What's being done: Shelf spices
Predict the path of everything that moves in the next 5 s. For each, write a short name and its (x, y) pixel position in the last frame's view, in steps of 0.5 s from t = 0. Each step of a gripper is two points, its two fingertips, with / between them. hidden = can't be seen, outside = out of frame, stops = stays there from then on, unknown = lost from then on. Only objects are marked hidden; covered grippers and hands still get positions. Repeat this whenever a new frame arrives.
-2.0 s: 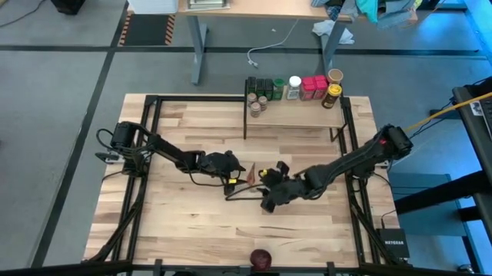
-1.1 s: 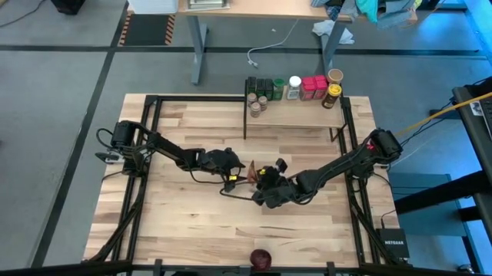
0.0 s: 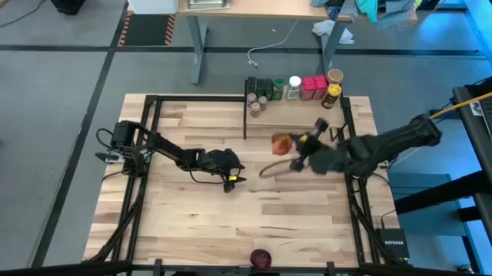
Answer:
orange spice bag: (281, 143) (288, 109) (282, 107) (280, 103) (297, 107) (311, 111) (322, 113) (329, 114) (338, 113) stops
robot's right gripper: (287, 136)/(287, 136) (295, 101)/(295, 101) (288, 98)/(288, 98) (287, 98)/(287, 98) (305, 100)/(305, 100) (318, 98)/(318, 98) (331, 104)/(331, 104) (341, 107)/(341, 107) (348, 104)/(348, 104) (346, 107)/(346, 107) (341, 112)/(342, 112)

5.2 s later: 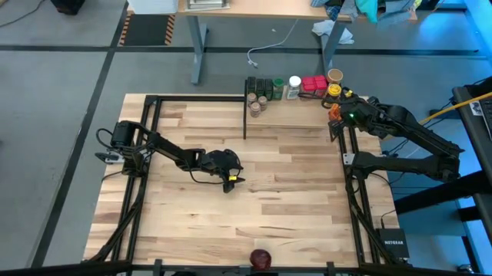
dark red round jar: (261, 260) (261, 260) (261, 260) (261, 260) (261, 260) (261, 260) (261, 260) (261, 260) (256, 257) (248, 251) (240, 245)
robot's left gripper: (244, 170)/(245, 180) (244, 170)/(245, 180) (243, 170)/(245, 180) (243, 170)/(245, 180) (242, 171)/(243, 182) (239, 187)/(238, 199) (234, 215)/(231, 228) (230, 235)/(225, 249) (229, 236)/(224, 250) stops
robot's right gripper: (342, 111)/(343, 111) (341, 112)/(342, 112) (337, 113)/(345, 109) (337, 107)/(344, 103) (299, 138)/(301, 131) (276, 186)/(276, 177) (264, 226)/(262, 217) outside/(285, 269) outside/(275, 274) (268, 270)/(269, 260) (251, 245)/(253, 236)

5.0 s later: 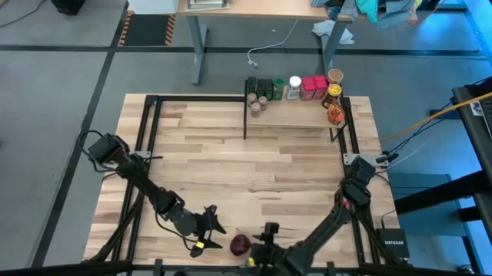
dark red round jar: (240, 245) (238, 248) (236, 245) (235, 244) (233, 243) (229, 240) hidden hidden hidden hidden hidden
robot's left gripper: (226, 234)/(222, 248) (222, 239)/(218, 252) (226, 241)/(223, 254) (227, 242)/(224, 255) (226, 238)/(223, 251) (224, 236)/(222, 249) (223, 237)/(221, 250) (219, 238)/(219, 250) (214, 236)/(217, 246) stops
robot's right gripper: (251, 245)/(253, 236) (244, 257)/(247, 241) (240, 260)/(245, 239) (239, 256)/(244, 237) (232, 253)/(237, 234) (225, 246)/(231, 227) (217, 237)/(224, 219) (218, 234)/(226, 216) stops

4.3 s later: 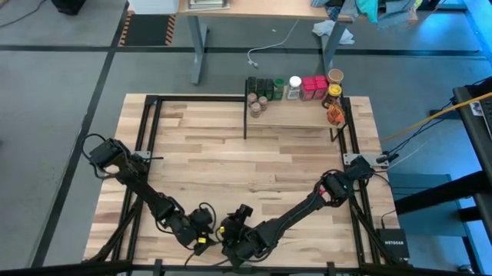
robot's left gripper: (211, 234)/(214, 244) (211, 234)/(214, 245) (213, 236)/(213, 248) (223, 225)/(224, 238) (225, 225)/(226, 238) (225, 228)/(225, 241) (224, 229)/(224, 242) (222, 231)/(221, 244) (200, 234)/(200, 248) (189, 234)/(190, 247) (188, 235)/(188, 249)
robot's right gripper: (221, 233)/(229, 216) (220, 230)/(228, 213) (242, 233)/(248, 215) (237, 236)/(238, 217) (233, 237)/(234, 219) (230, 239)/(231, 221) (229, 237)/(230, 218) (226, 236)/(229, 217) (217, 221)/(222, 204) (206, 183)/(214, 168) (221, 165)/(231, 152)

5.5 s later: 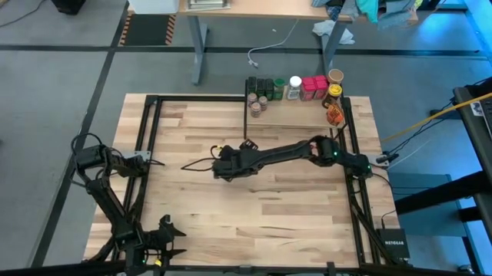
robot's left gripper: (186, 237)/(187, 251) (185, 240)/(185, 254) (189, 237)/(188, 251) (189, 237)/(188, 251) (189, 237)/(188, 251) (189, 237)/(188, 251) (188, 238)/(188, 252) (188, 238)/(188, 252) (191, 233)/(191, 247) (201, 207)/(202, 221) (205, 186)/(205, 199)
robot's right gripper: (229, 162)/(239, 150) (236, 157)/(248, 147) (238, 147)/(250, 139) (237, 144)/(249, 136) (236, 144)/(250, 135) (236, 143)/(250, 134) (232, 139)/(246, 129) (232, 160)/(244, 144) (267, 185)/(281, 167) (264, 194)/(270, 175) (267, 189)/(262, 171)

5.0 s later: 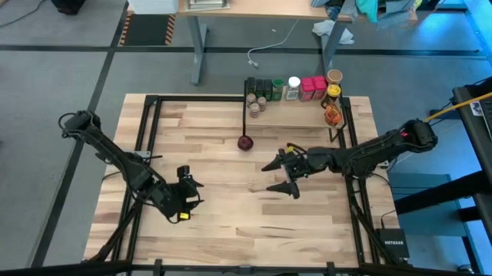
robot's left gripper: (204, 186)/(205, 199) (198, 180)/(198, 187) (200, 175)/(199, 178) (197, 159)/(197, 159) (192, 154)/(192, 154) stops
robot's right gripper: (266, 189)/(261, 171) (287, 185)/(281, 165) (289, 175)/(286, 157) (294, 173)/(290, 155) (293, 176)/(289, 159) (296, 164)/(295, 147) (303, 155)/(304, 140) stops

